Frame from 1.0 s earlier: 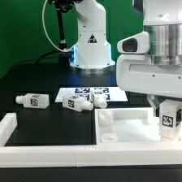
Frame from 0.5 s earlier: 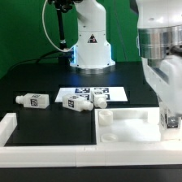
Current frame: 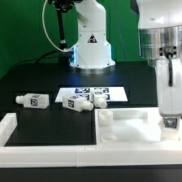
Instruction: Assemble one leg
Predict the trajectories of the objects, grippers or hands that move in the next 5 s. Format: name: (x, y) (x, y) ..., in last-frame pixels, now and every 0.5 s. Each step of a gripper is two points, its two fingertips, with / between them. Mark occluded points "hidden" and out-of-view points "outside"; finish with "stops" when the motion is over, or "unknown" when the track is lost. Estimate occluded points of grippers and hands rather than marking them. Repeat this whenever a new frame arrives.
gripper: (169, 116)/(171, 122) (167, 113)/outside (155, 117)/outside (164, 118)/(178, 121) (168, 117)/(173, 123) (172, 117)/(171, 124) (165, 116)/outside (158, 118)/outside (165, 120)/(179, 123) (171, 119)/(175, 125) (174, 118)/(171, 127)

